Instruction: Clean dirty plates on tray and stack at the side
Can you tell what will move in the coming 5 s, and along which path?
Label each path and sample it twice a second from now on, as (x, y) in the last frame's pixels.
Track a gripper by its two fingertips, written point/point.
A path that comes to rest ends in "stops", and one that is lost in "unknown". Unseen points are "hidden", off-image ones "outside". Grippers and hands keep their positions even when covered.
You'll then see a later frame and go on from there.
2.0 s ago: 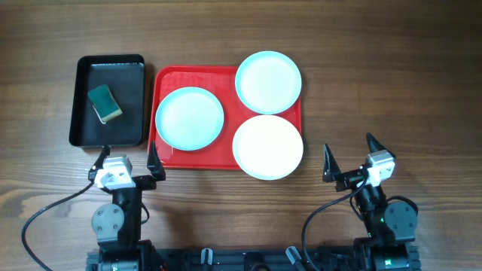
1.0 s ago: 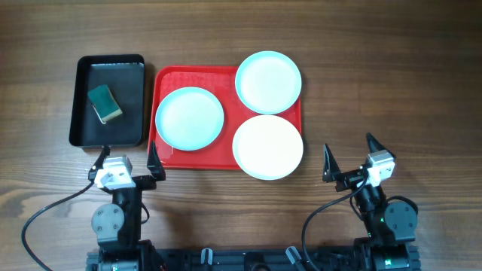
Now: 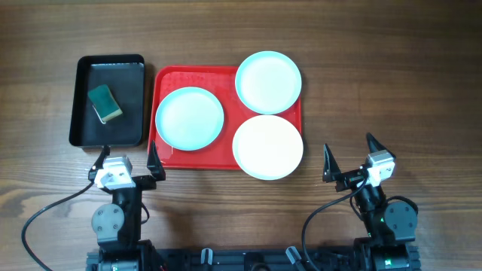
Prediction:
robot's left gripper: (110, 147)/(152, 142) (110, 147)/(152, 142) (109, 146)/(151, 141) (101, 143)/(146, 139) (96, 137)/(143, 134) (97, 119)/(143, 115) (118, 115)/(156, 107) (127, 112)/(164, 103) (111, 115)/(148, 99) (98, 111)/(135, 94) (83, 114)/(120, 94)
robot's right gripper: (326, 144)/(366, 133) (326, 144)/(366, 133) (322, 145)/(362, 133) (324, 144)/(365, 129) (329, 136)/(373, 119) (317, 104)/(357, 87) (301, 89)/(333, 87) (288, 103)/(317, 115) (233, 92)/(267, 89) (217, 109)/(221, 109) (217, 112)/(227, 111)

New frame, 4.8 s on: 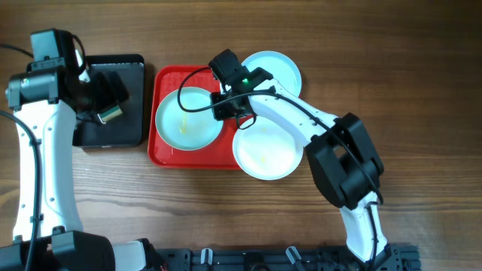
green and yellow sponge: (105, 103) (105, 103) (105, 103) (105, 103) (106, 107) (108, 108) (107, 108) (108, 112) (117, 108) (148, 108) (186, 117)
robot's left gripper: (87, 114)/(124, 95) (85, 109)/(121, 89) (89, 113)/(120, 95) (92, 107)/(114, 95) (104, 113)/(117, 107) (101, 116)/(120, 106) (103, 112)/(116, 105) (110, 111)/(110, 111) (112, 100)/(112, 100) (165, 100)/(165, 100) (185, 118)/(185, 118)

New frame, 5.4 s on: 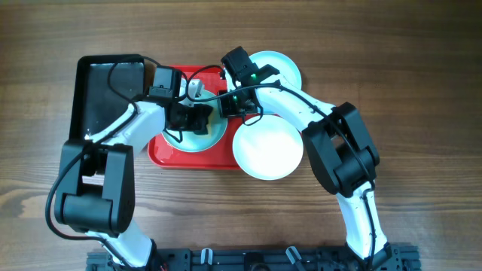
green and yellow sponge: (203, 120) (188, 116) (189, 128) (190, 131) (179, 120) (200, 129) (199, 129) (199, 130) (199, 130) (203, 109) (204, 103)
robot's left gripper: (207, 122)/(207, 122) (174, 112)/(175, 112) (192, 137)/(192, 137) (201, 118)/(201, 118) (177, 122)/(177, 122) (205, 128)/(205, 128) (204, 117)/(204, 117) (175, 133)/(175, 133) (205, 128)/(205, 127) (202, 109)/(202, 109) (214, 104)/(214, 104)

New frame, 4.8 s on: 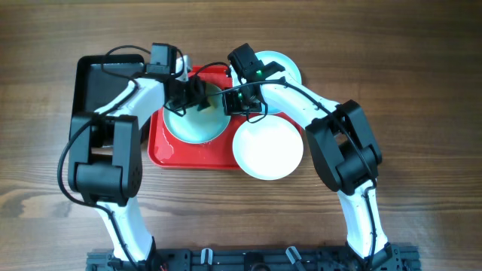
green and yellow sponge: (203, 99) (206, 110) (182, 129) (156, 110) (133, 95) (126, 97) (116, 98) (117, 97) (119, 97) (127, 96) (139, 95)
pale teal plate: (197, 112) (194, 120) (190, 128) (189, 126) (190, 123) (196, 110) (192, 88) (194, 96) (197, 104) (231, 107) (286, 107)
robot's left gripper: (207, 99)/(207, 99) (211, 113)/(211, 113) (182, 127)/(182, 127) (146, 86)/(146, 86) (130, 91)/(130, 90) (120, 91)/(121, 91) (112, 93)/(113, 93) (112, 93)/(112, 92) (114, 92)/(114, 92) (120, 91)/(121, 91) (147, 88)/(147, 87)
robot's right gripper: (227, 112)/(227, 112) (224, 115)/(225, 115) (220, 119)/(220, 119) (220, 120)/(223, 120) (219, 124)/(219, 124) (232, 97)/(232, 97) (230, 78)/(230, 78) (228, 57)/(228, 57) (221, 78)/(221, 78) (257, 66)/(257, 66) (375, 88)/(375, 88)

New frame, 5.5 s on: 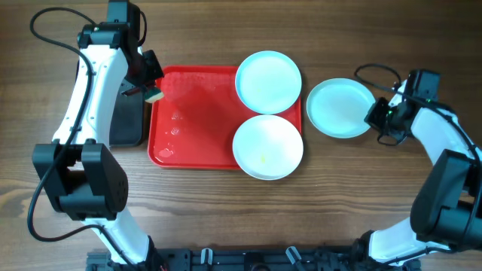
green and yellow sponge: (152, 93) (152, 93) (152, 93) (152, 93) (152, 93) (152, 93) (153, 93) (156, 96) (165, 109) (179, 128) (196, 141)
white plate: (268, 148) (268, 148) (268, 148) (268, 148) (269, 149) (229, 139) (204, 126) (193, 126) (192, 128) (193, 131) (193, 132)
robot's left gripper: (151, 87)/(151, 87) (151, 87)/(151, 87) (151, 87)/(151, 87) (151, 87)/(151, 87) (151, 87)/(151, 87) (151, 87)/(151, 87) (151, 87)/(151, 87) (154, 89)/(154, 89) (165, 107)/(165, 107) (185, 130)/(185, 130) (202, 138)/(202, 138)
robot's right gripper: (373, 121)/(373, 121) (356, 128)/(365, 135) (308, 129)/(320, 132) (298, 147)/(307, 148) (302, 150)/(303, 150) (253, 132)/(253, 132) (235, 124)/(235, 124) (226, 122)/(233, 123) (224, 126)/(224, 126) stops

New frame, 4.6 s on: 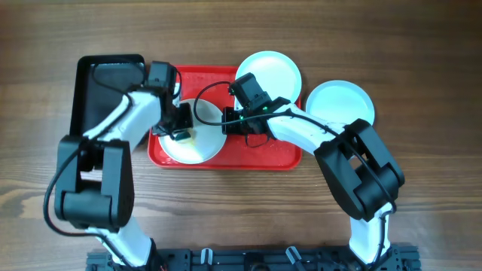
green and yellow sponge: (183, 133) (199, 143) (189, 148) (189, 123) (197, 123) (189, 135) (179, 124) (191, 115) (180, 108) (159, 104) (139, 100)
white plate: (193, 131) (194, 132) (189, 133) (189, 119) (190, 121) (188, 129) (187, 127) (188, 128) (191, 128) (199, 121) (207, 115)
robot's left gripper: (185, 130)/(186, 130) (205, 141)/(205, 141) (188, 145)/(188, 145) (181, 115)/(181, 115) (213, 126)/(213, 126) (190, 137)/(190, 137) (170, 116)/(170, 116) (211, 124)/(211, 124) (155, 89)/(156, 89) (129, 92)/(129, 92) (129, 92)/(129, 92)
robot's right gripper: (223, 126)/(224, 126) (224, 126)/(224, 126) (220, 128)/(221, 128) (221, 124)/(221, 124) (223, 122)/(224, 122) (219, 126)/(219, 126) (219, 126)/(220, 126) (220, 125)/(221, 125) (224, 129)/(225, 129) (226, 131)/(229, 131) (235, 125)/(235, 125)

